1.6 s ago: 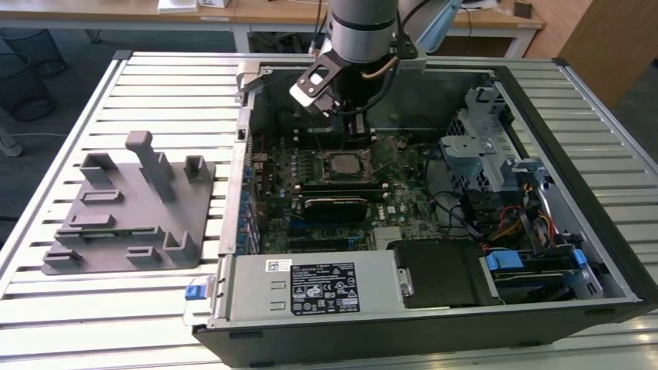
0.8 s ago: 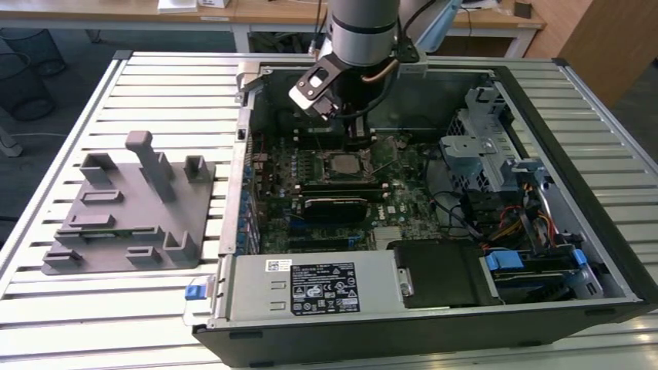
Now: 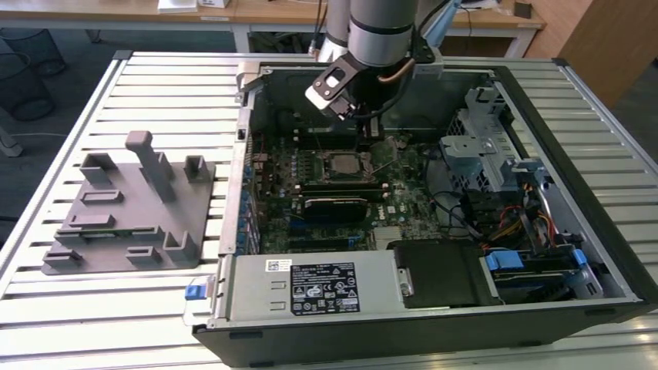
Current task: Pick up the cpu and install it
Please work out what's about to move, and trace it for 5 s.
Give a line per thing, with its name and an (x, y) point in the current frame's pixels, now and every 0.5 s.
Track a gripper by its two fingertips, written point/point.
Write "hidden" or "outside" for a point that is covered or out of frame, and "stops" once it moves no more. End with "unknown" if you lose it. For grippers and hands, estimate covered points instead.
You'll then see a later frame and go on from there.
gripper: (360, 155)/(360, 155) (361, 152)/(361, 151) (364, 150)/(364, 149) (372, 149)/(372, 149) (379, 149)/(379, 149) (384, 149)/(384, 149) (388, 148)/(388, 148) (391, 148)/(391, 148) (394, 148)/(393, 147) (397, 147)/(397, 147) (400, 147)/(400, 146)

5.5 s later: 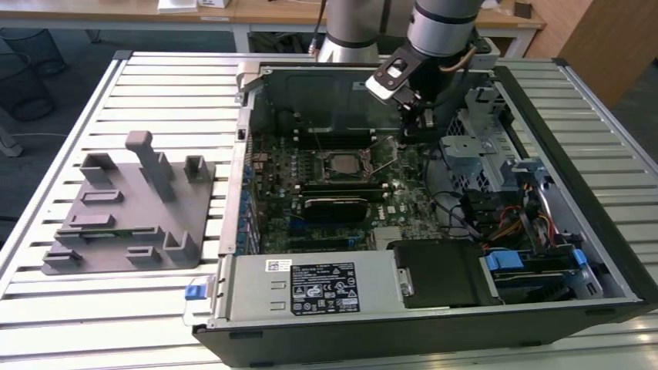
metal CPU socket retention frame: (382, 155) (382, 155) (382, 155) (380, 153) (378, 151) (375, 150) (373, 150) (370, 149) stops
gripper: (403, 147)/(403, 146) (405, 147)/(405, 147) (405, 150)/(405, 150) (400, 153)/(400, 152) (391, 153)/(391, 153) (387, 154)/(387, 154) (383, 155)/(383, 154) (380, 155)/(380, 155) (376, 156)/(376, 156) (374, 157)/(374, 157) (371, 158)/(371, 157)

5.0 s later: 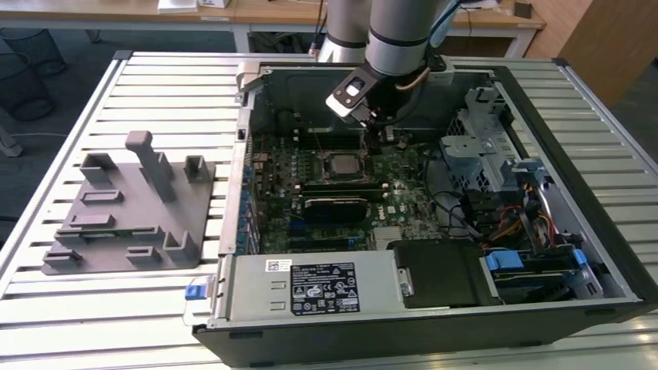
metal CPU socket retention frame: (365, 149) (362, 150) (359, 151) (354, 153) (350, 156) (348, 158) (347, 159) stops
gripper: (371, 158)/(371, 157) (368, 158)/(368, 158) (361, 160)/(361, 159) (352, 161)/(352, 161) (343, 162)/(343, 162) (340, 163)/(340, 163) (335, 164)/(335, 163) stops

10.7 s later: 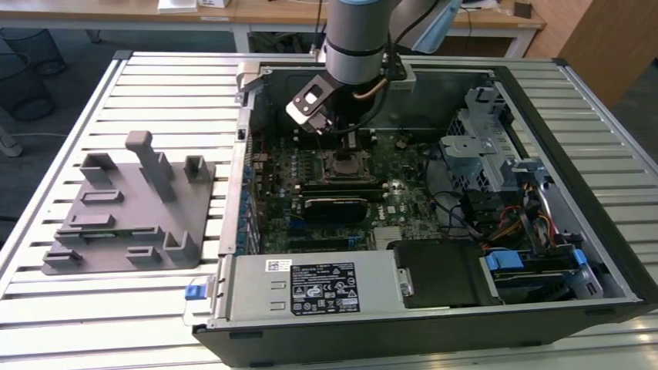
gripper: (341, 163)/(341, 163) (342, 164)/(342, 163) (342, 165)/(342, 165) (342, 166)/(342, 166) (342, 165)/(342, 165) (342, 163)/(342, 163) (343, 160)/(343, 160) (343, 155)/(343, 155) (344, 148)/(344, 147) stops

